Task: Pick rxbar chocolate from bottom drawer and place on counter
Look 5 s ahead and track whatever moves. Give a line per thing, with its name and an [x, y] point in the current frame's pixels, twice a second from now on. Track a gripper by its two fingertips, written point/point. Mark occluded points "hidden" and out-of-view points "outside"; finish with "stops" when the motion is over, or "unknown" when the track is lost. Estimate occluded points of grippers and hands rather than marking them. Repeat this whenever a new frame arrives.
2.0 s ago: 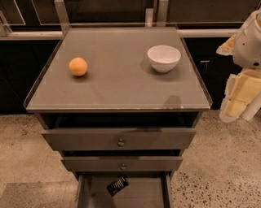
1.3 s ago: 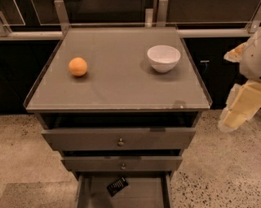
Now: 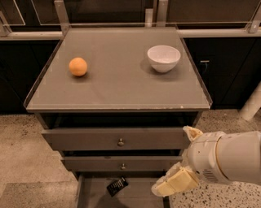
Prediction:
robot gripper: [184, 128]/[153, 191] [182, 140]/[150, 202] [171, 164]/[144, 206] [159, 170]/[134, 206] [160, 171]/[131, 206] [158, 168]/[126, 205] [156, 166]/[122, 201] [155, 164]/[123, 194] [154, 166]/[121, 194] [151, 170]/[117, 191] [146, 174]/[113, 192]

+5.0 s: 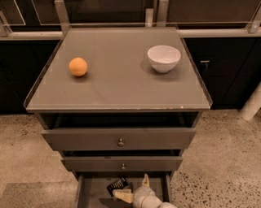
robot gripper: [146, 174]/[113, 192] [144, 175]/[111, 194] [141, 175]/[110, 196] [138, 176]/[108, 198] [137, 175]/[108, 198] [136, 173]/[108, 197] [135, 172]/[108, 194] [133, 172]/[107, 194] [128, 173]/[102, 194] [125, 173]/[99, 193] [126, 173]/[99, 194]

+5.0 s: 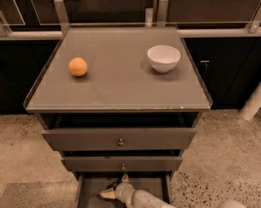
robot gripper: [126, 173]/[99, 194] [125, 174]/[99, 195] [124, 175]/[99, 196] [125, 175]/[99, 196] [125, 176]/[99, 197] [126, 176]/[101, 196] [126, 176]/[101, 196] [122, 178]/[102, 194] [118, 179]/[104, 191] stops

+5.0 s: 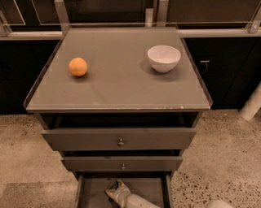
black rxbar chocolate bar: [115, 188] [122, 191] [129, 194] [139, 197] [152, 197] [152, 192] [152, 186] [159, 177] [165, 168] [170, 156] [172, 138]
robot gripper: [118, 180]/[105, 191] [126, 182]/[113, 193] [134, 184]/[120, 195] [145, 186]/[130, 196] [157, 186]/[142, 196] [157, 180]/[142, 191] [156, 174]/[142, 186] [162, 164]/[147, 177] [168, 154]/[153, 169] [172, 141]/[157, 158] [172, 121]/[158, 142]

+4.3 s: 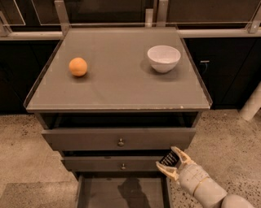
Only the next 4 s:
black rxbar chocolate bar: [169, 162] [171, 144] [173, 126] [173, 109] [168, 96] [164, 82] [160, 77] [160, 77] [160, 74]
robot gripper: [172, 147]/[157, 163] [172, 128]/[158, 147] [172, 108]/[158, 131] [170, 91]/[158, 116] [166, 78]/[154, 102] [161, 64]/[150, 88] [157, 59]/[146, 82] [157, 59]/[146, 82] [158, 56]/[146, 80]

